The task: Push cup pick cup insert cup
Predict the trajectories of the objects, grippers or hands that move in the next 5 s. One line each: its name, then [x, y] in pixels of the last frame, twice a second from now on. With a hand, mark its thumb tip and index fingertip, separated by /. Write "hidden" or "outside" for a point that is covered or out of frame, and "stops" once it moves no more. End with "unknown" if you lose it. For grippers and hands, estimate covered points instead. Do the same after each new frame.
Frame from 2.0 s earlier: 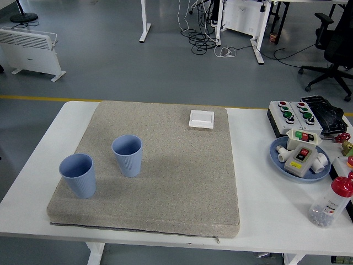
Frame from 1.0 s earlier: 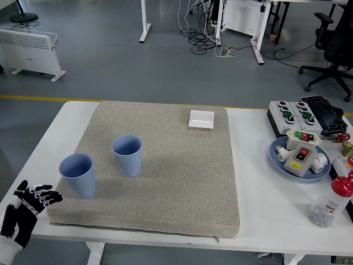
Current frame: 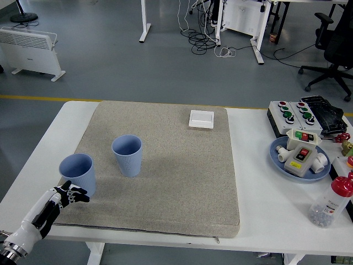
blue ribbed cup: [78, 175] [78, 174] [78, 173] [81, 169] [83, 164] [86, 159] [88, 154] [90, 150] [91, 148] [93, 145] [94, 142]
black and white robot hand: [69, 182]/[86, 192] [73, 180]/[88, 190] [69, 178]/[83, 189] [75, 174]/[88, 185] [77, 167]/[90, 179] [81, 161]/[92, 172] [85, 155]/[96, 167] [88, 152]/[98, 163] [88, 149]/[98, 161] [91, 145]/[102, 156] [92, 142]/[103, 154]

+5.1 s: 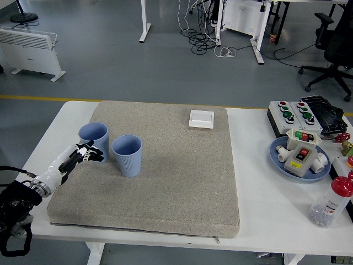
blue ribbed cup: [127, 155] [127, 155] [127, 155] [127, 155] [127, 155] [127, 155] [127, 156] [128, 155] [124, 132] [103, 104] [90, 106]
black and white robot hand: [92, 142]/[103, 153] [93, 141]/[103, 152] [86, 132]/[98, 144] [99, 115]/[108, 120] [139, 144]/[139, 118] [144, 164]/[148, 127] [135, 168]/[144, 134] [130, 165]/[142, 138] [127, 141]/[137, 112] [109, 112]/[114, 83] [97, 113]/[98, 85]

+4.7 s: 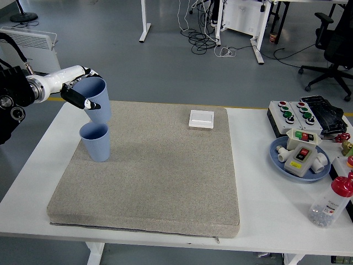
blue ribbed cup: [93, 99] [88, 111] [87, 117] [94, 136] stops
black and white robot hand: [100, 107]/[103, 78] [94, 117]/[95, 90] [93, 123]/[95, 97] [101, 123]/[95, 102] [95, 91]/[82, 67] [51, 108]/[59, 96] [14, 125]/[39, 122] [10, 135]/[34, 130] stops

